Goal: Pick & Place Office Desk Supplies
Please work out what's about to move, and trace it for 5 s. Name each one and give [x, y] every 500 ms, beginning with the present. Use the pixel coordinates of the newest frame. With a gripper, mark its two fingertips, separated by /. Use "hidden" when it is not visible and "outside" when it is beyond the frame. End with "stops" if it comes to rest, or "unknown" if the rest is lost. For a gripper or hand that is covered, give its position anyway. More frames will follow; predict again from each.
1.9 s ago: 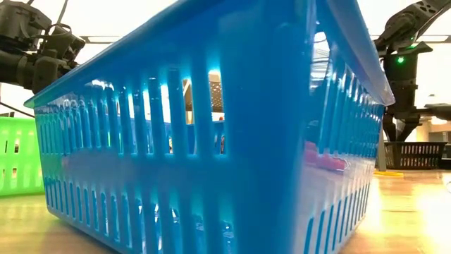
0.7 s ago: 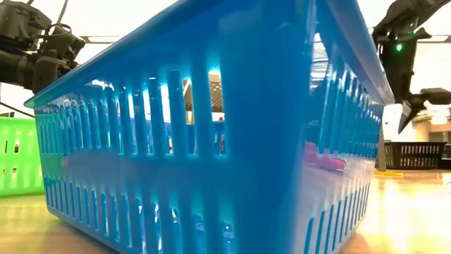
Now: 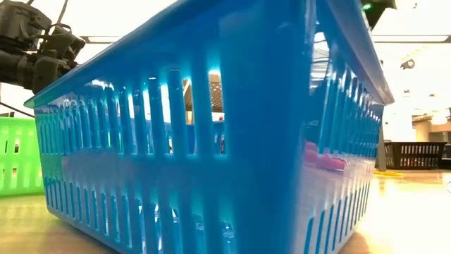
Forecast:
right gripper: [347, 86]/[373, 85] [300, 79]/[330, 75] [264, 95]/[295, 93] [239, 117]/[270, 116] [227, 140]/[258, 139] [222, 151]/[253, 151] [222, 155]/[252, 155] [222, 156]/[251, 156] [222, 158]/[250, 158] [222, 159]/[248, 159] [223, 159]/[246, 159]

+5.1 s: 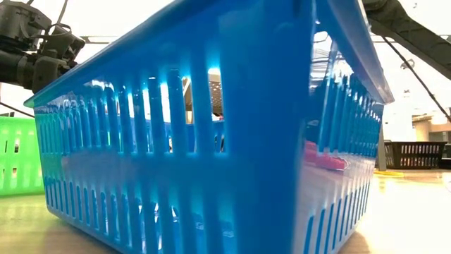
gray perforated metal shelf: [286, 123] [287, 123] [292, 123] [297, 123] stops
right gripper: [223, 159]/[245, 159] [227, 158]/[246, 158] [236, 157]/[253, 157] [244, 156]/[261, 156] stops

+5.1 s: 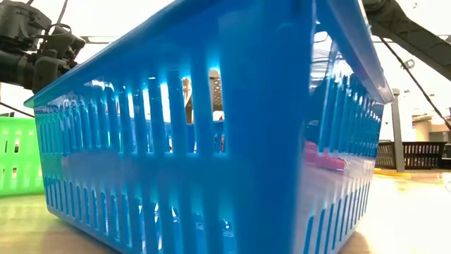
right gripper: [245, 157]/[262, 157] [248, 147]/[265, 147] [259, 114]/[273, 114] [285, 79]/[296, 79] [321, 62]/[328, 62] [358, 58]/[362, 59] [389, 76]/[393, 76] [407, 102]/[410, 102] [391, 123]/[395, 123] [386, 141]/[393, 142] [389, 145]/[402, 148]

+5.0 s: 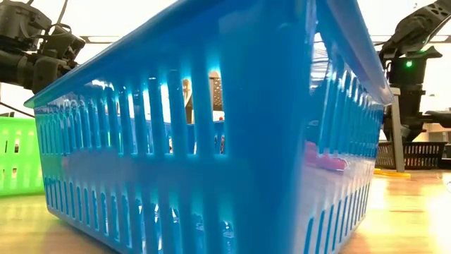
right gripper: [389, 145]/[402, 148] [387, 145]/[402, 148] [385, 145]/[401, 148] [384, 145]/[401, 148] [383, 145]/[400, 148] [383, 145]/[402, 147] [373, 132]/[391, 134] [358, 111]/[371, 114] [354, 111]/[366, 113] [357, 118]/[370, 122] [362, 128]/[376, 131]

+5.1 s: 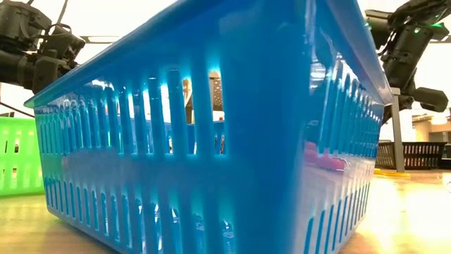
yellow coiled cable: [387, 172] [387, 172] [387, 172] [387, 172] [387, 172] [387, 172] [386, 173] [385, 173] [383, 171] [375, 164] hidden
right gripper: [364, 130]/[377, 133] [367, 143]/[379, 148] [368, 155]/[381, 159] [371, 164]/[385, 168] [373, 167]/[388, 171] [373, 168]/[384, 172] [373, 169]/[378, 171] [371, 169]/[375, 170] [370, 161]/[374, 162] [367, 144]/[371, 145] [358, 124]/[362, 125]

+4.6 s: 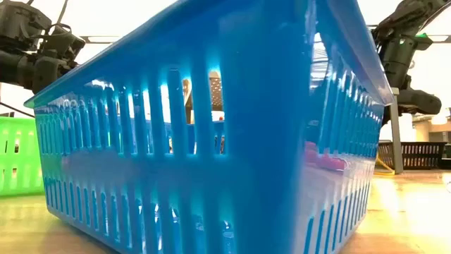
right gripper: [366, 140]/[371, 141] [356, 120]/[360, 121] [347, 102]/[352, 103] [342, 85]/[346, 87] [339, 75]/[343, 78] [342, 81]/[348, 86] [358, 102]/[366, 108] [372, 121]/[385, 126] [385, 137]/[400, 140] [391, 143]/[404, 145] [394, 144]/[403, 147]

